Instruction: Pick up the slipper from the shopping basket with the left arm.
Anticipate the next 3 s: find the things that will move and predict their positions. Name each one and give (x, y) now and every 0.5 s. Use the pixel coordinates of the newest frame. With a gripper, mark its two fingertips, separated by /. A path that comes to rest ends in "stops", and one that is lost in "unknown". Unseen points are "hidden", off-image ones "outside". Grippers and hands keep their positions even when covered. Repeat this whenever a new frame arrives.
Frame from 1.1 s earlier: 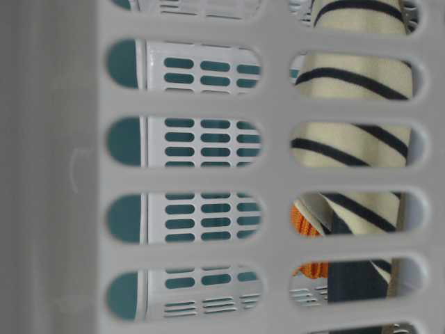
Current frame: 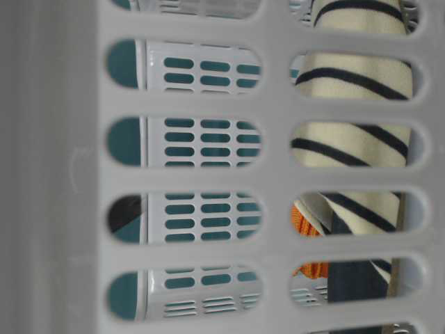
cream slipper with navy stripes: (360, 164) (360, 164) (362, 164) (361, 164) (327, 165) (248, 169) (169, 172)
black robot gripper: (138, 192)/(144, 206) (193, 141)/(197, 155) (303, 132)/(303, 145) (328, 133)/(328, 146) (295, 135)/(295, 148) (212, 139)/(213, 152) (129, 143)/(130, 156)

